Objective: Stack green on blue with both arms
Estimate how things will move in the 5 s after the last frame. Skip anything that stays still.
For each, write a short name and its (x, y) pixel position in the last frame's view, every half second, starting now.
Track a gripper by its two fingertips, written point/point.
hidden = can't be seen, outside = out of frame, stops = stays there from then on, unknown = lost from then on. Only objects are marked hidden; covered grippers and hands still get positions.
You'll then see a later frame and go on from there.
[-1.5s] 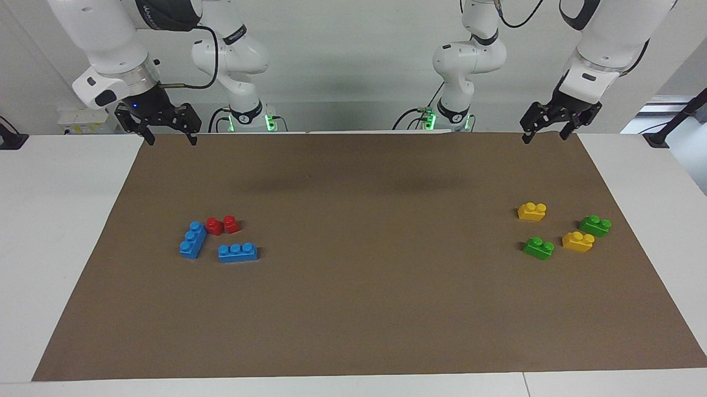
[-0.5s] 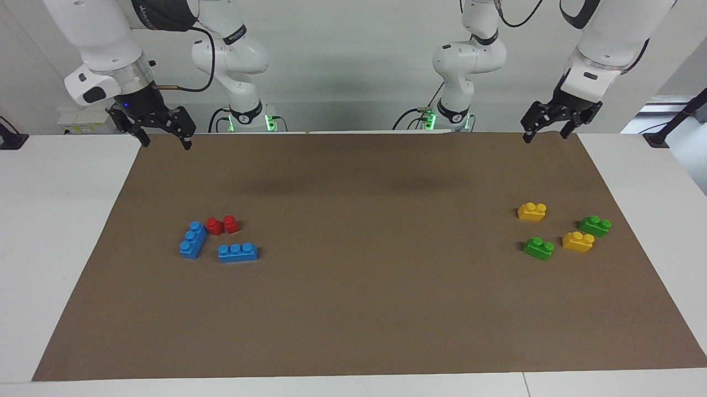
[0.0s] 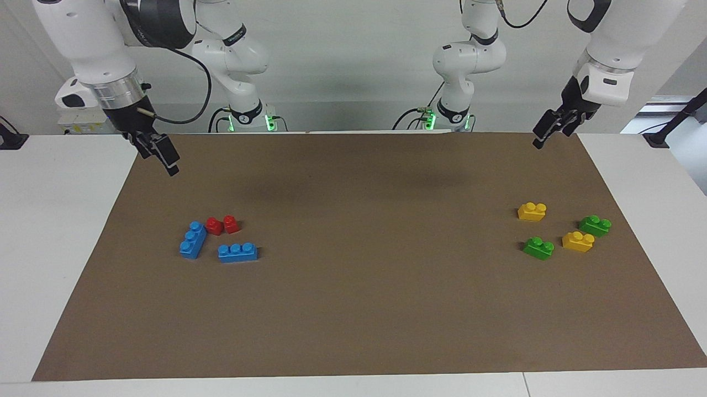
robot's left gripper: (540, 145)/(567, 134) (544, 162)/(563, 146) (549, 190)/(562, 171) (553, 223)/(559, 200) (550, 241)/(553, 218) (545, 255)/(549, 231) (553, 257)/(555, 234) (551, 261)/(553, 237) (548, 263)/(549, 240) (546, 264)/(547, 242) (545, 261)/(546, 247)
robot's right gripper: (148, 157)/(173, 172) (158, 172)/(165, 196) (182, 197)/(180, 226) (204, 214)/(205, 243) (211, 226)/(211, 256) (219, 229)/(218, 258) (217, 234)/(214, 263) (223, 239)/(219, 267) (231, 241)/(227, 269) stops

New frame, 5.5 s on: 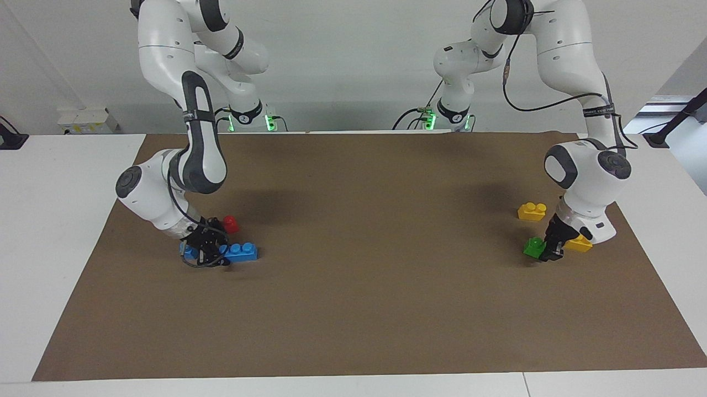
long blue brick: (237, 253) (237, 251) (236, 249) (254, 237) (302, 215) (337, 210) (356, 208) (353, 212) (351, 216) stops
green brick: (538, 248) (534, 245) (521, 229) (497, 213) (476, 198) (458, 194) (432, 188) (412, 188) (394, 192) (377, 197) (364, 200)
robot's left gripper: (545, 260)/(545, 251) (541, 258)/(542, 249) (527, 241)/(528, 232) (506, 224)/(507, 214) (484, 208)/(483, 198) (470, 204)/(467, 194) (443, 199)/(441, 189) (420, 198)/(418, 189) (401, 202)/(399, 193) (386, 206)/(384, 198) (371, 210)/(369, 202)
robot's right gripper: (230, 250)/(228, 264) (229, 252)/(228, 262) (226, 251)/(225, 261) (236, 240)/(235, 251) (294, 214)/(294, 225) (325, 213)/(325, 224) (345, 209)/(346, 218) (342, 214)/(343, 223) stops

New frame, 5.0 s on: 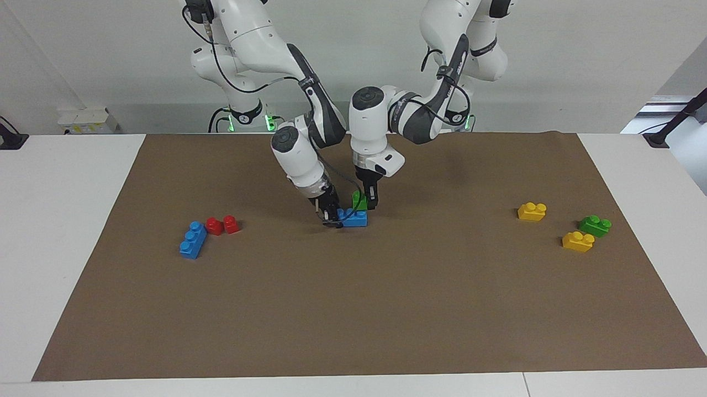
robot's left gripper: (371, 210)/(369, 202) (365, 211)/(364, 203) (364, 214)/(363, 206) (363, 218)/(362, 210) (365, 223)/(364, 209) (374, 222)/(370, 201) (393, 215)/(388, 193) (415, 209)/(412, 186) (446, 202)/(446, 179) (494, 191)/(497, 167) (519, 189)/(534, 167)
robot's right gripper: (341, 219)/(341, 227) (341, 219)/(341, 227) (341, 219)/(341, 227) (341, 219)/(341, 227) (341, 219)/(341, 227) (339, 214)/(338, 233) (329, 216)/(327, 238) (293, 217)/(293, 243) (251, 205)/(265, 226) (203, 184)/(234, 193) (163, 165)/(202, 162)

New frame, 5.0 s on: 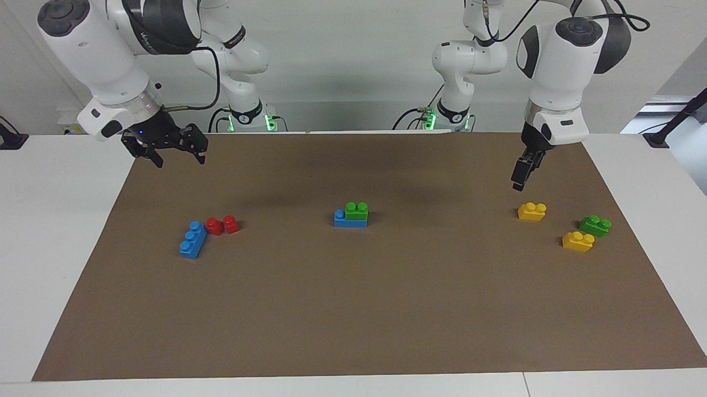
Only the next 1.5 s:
robot's left gripper: (520, 188)/(534, 167) (520, 175)/(550, 162) (525, 165)/(561, 162) (523, 161)/(558, 161)
robot's right gripper: (163, 165)/(202, 162) (156, 151)/(196, 148) stops

